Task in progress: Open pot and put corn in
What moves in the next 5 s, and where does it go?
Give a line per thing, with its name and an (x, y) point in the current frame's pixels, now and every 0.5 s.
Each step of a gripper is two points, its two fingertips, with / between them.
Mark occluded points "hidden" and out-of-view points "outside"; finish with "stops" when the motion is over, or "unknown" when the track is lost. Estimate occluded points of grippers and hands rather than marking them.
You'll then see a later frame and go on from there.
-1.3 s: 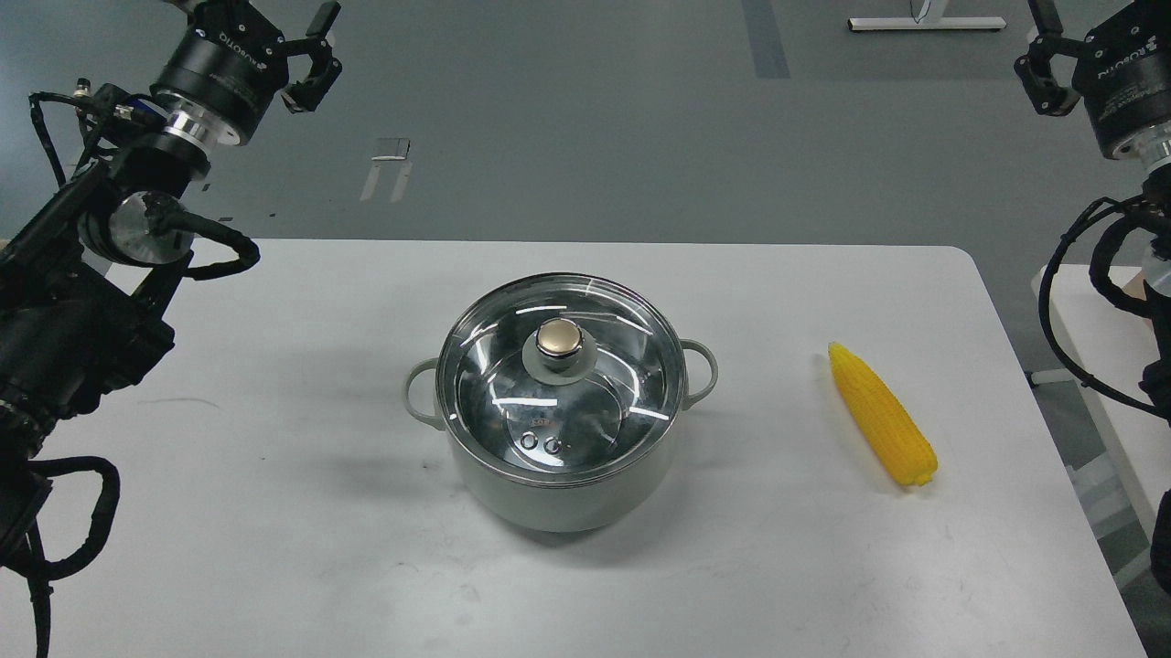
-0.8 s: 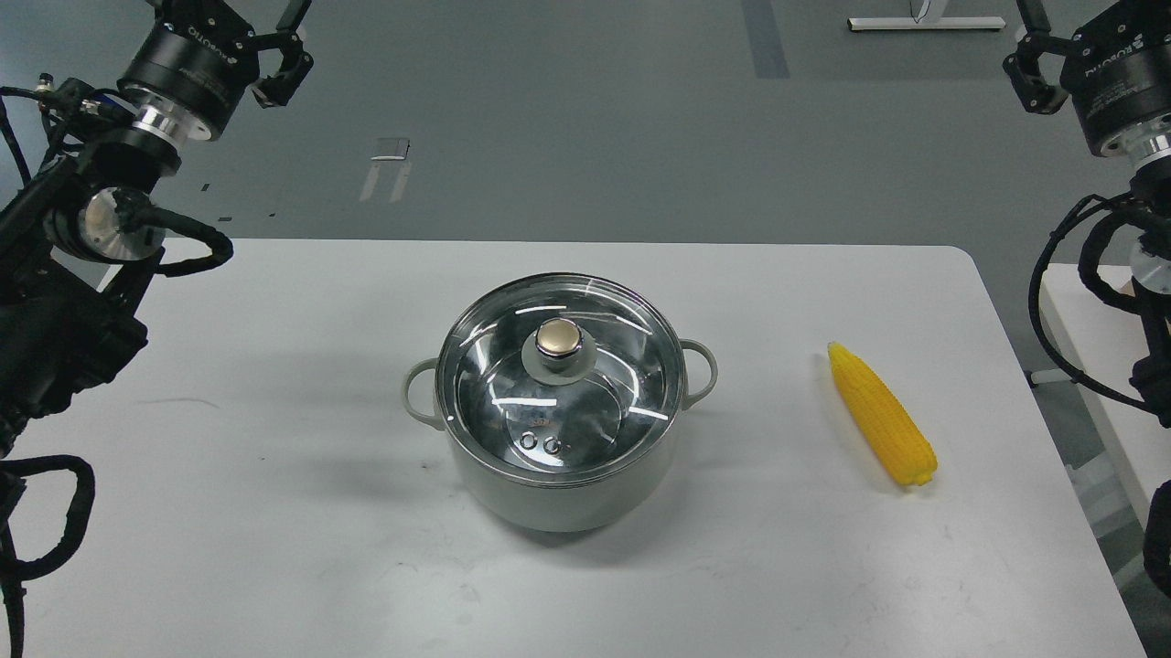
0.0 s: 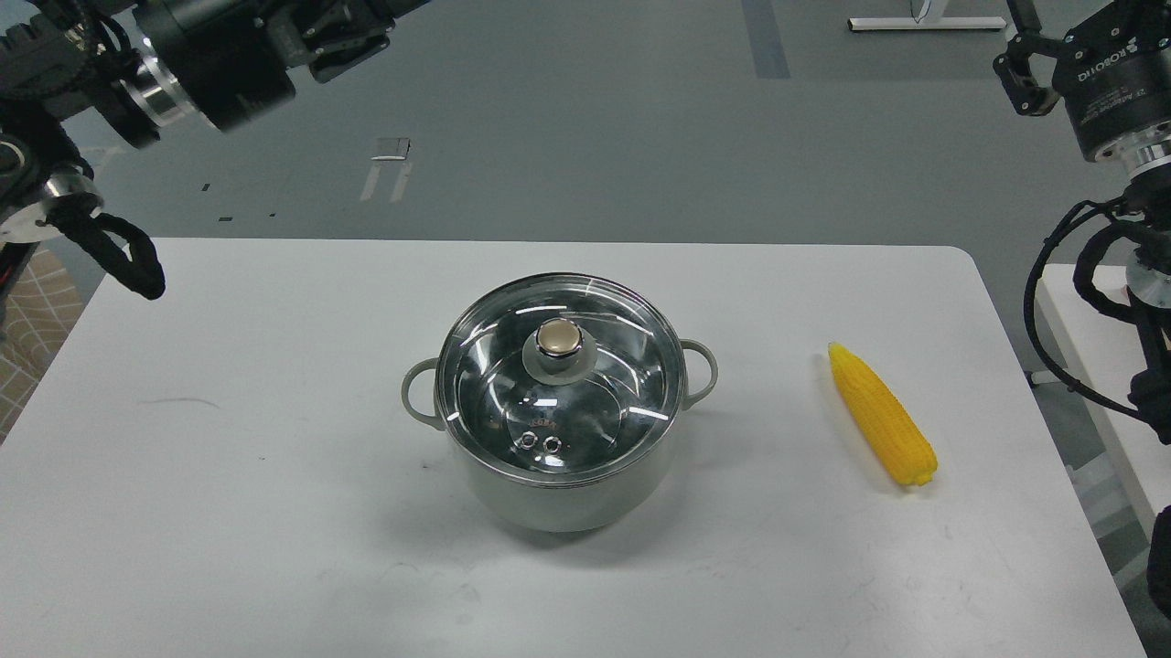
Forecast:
glass pot lid with brass knob: (560, 377) (560, 377) (560, 377) (560, 375) (563, 373) (508, 321) (314, 275) (248, 346) (189, 410) stops
robot's left gripper: outside (585, 229)/(548, 172) (580, 361)/(555, 300) (577, 364)/(553, 312) (573, 355)/(560, 327) (549, 285)/(533, 256) (299, 240)/(275, 223) (174, 356)/(147, 346) (197, 385)/(145, 369) (205, 352)/(141, 334) outside
robot's right gripper: outside outside outside outside outside/(1022, 3) outside/(1021, 9) outside/(1017, 12) outside/(1015, 21) outside/(1014, 26) outside/(1012, 40) (1029, 29)/(981, 106)

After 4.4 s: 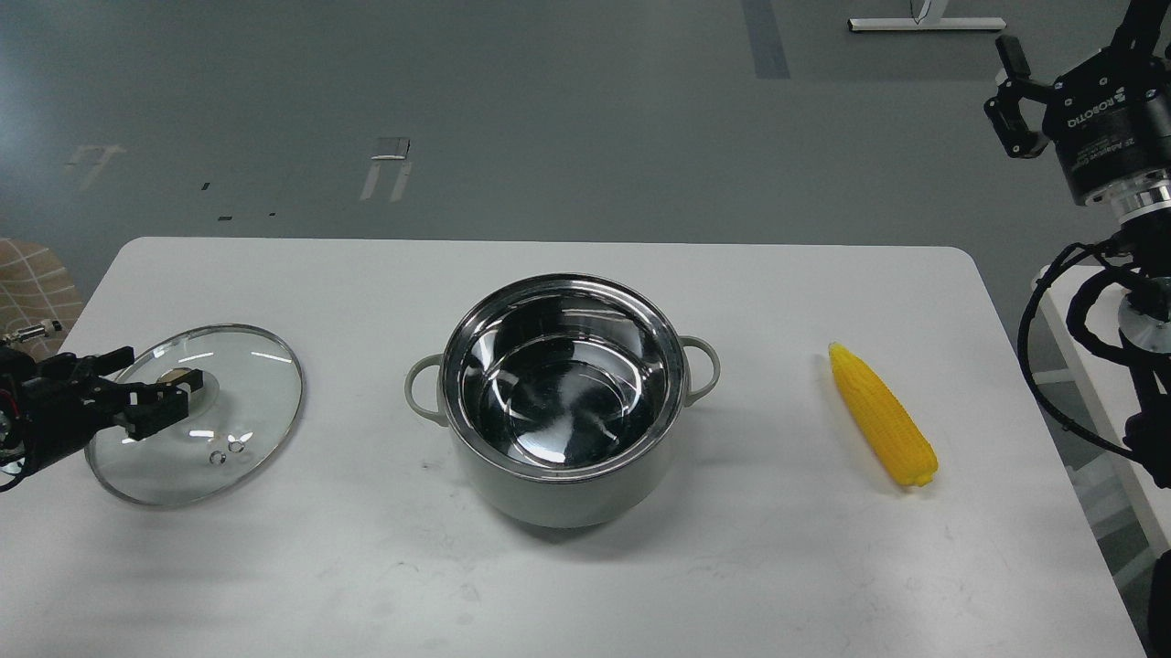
yellow corn cob: (884, 415) (884, 415) (884, 415) (884, 415) (875, 421) (808, 339) (712, 247) (594, 333) (573, 370) (574, 388) (574, 400)
robot's left gripper: (199, 368)/(135, 350) outside/(255, 7) outside outside/(315, 17) outside/(320, 18) outside/(321, 14) outside/(312, 0) outside outside outside outside
robot's right gripper: outside/(1011, 38) (1042, 16)/(983, 96) (925, 205)/(968, 227) (866, 348)/(928, 342) (834, 387)/(854, 386) (868, 316)/(868, 316) (693, 202)/(693, 202) (533, 309)/(547, 303) (527, 327)/(565, 308) (563, 210)/(623, 196) outside

